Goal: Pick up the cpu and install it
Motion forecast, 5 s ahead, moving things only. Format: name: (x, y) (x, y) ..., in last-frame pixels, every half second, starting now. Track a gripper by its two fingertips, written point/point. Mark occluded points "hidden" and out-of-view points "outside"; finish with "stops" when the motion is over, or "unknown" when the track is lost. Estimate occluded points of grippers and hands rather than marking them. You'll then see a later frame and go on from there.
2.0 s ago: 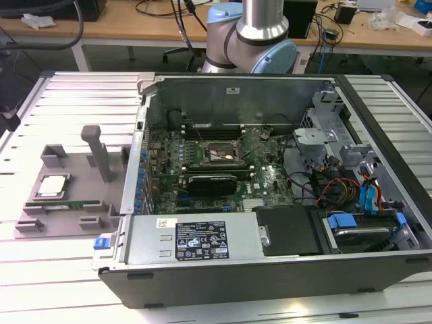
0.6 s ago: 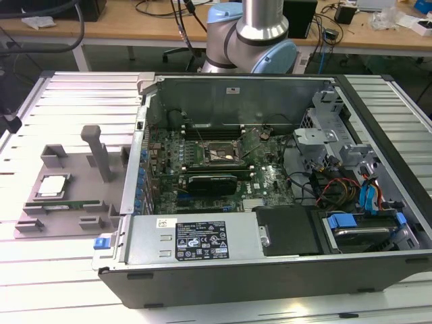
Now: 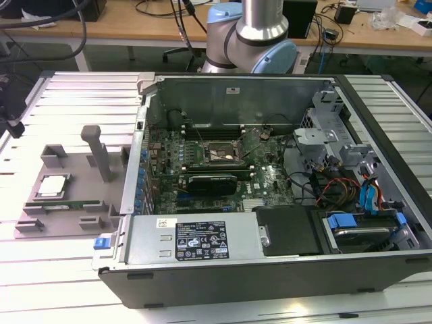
gripper: (23, 141)/outside (24, 142)/outside (24, 142)/outside (25, 143)/outside (25, 144)/outside (26, 144)/outside (26, 145)/outside (26, 146)/outside stops

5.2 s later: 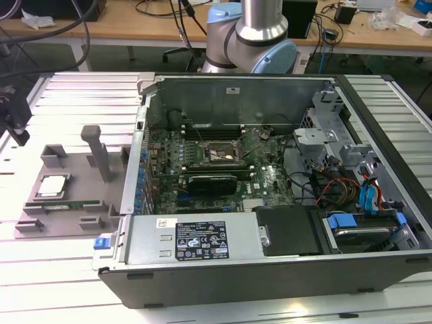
gripper: (28, 148)/outside (28, 149)/outside (29, 150)/outside (29, 151)/outside (30, 151)/outside (30, 152)/outside (31, 153)/outside stops

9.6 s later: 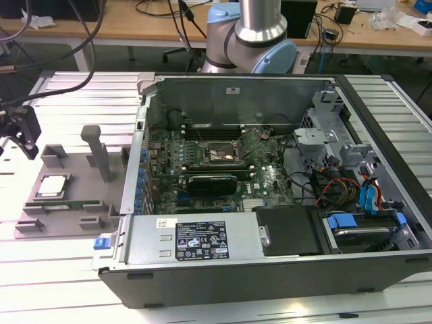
gripper: (36, 162)/(3, 161) (37, 162)/(3, 162) (37, 163)/(4, 162) (38, 164)/(4, 163) (38, 164)/(5, 164) (38, 165)/(5, 164) (39, 166)/(6, 165) (40, 167)/(7, 167) (44, 168)/(10, 170) (45, 168)/(11, 170) (48, 169)/(14, 171)

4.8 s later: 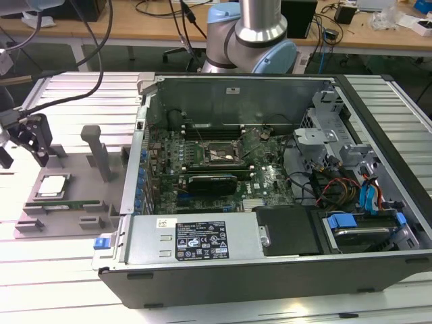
gripper: (47, 168)/(13, 170) (49, 169)/(16, 171) (51, 170)/(18, 171) (53, 170)/(19, 172) (54, 171)/(21, 172) (55, 171)/(22, 173) (55, 172)/(22, 173) (56, 172)/(23, 174) (59, 174)/(26, 176) (62, 177)/(30, 179) (64, 179)/(32, 181)

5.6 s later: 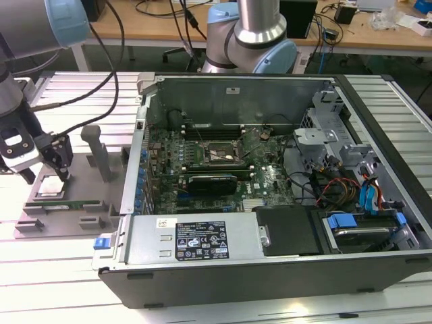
gripper: (66, 183)/(35, 186) (68, 185)/(38, 188) (69, 188)/(40, 191) (70, 189)/(40, 192) (70, 189)/(40, 192) (68, 189)/(39, 192) (67, 190)/(38, 192) (67, 190)/(38, 193) (67, 191)/(39, 193) stops

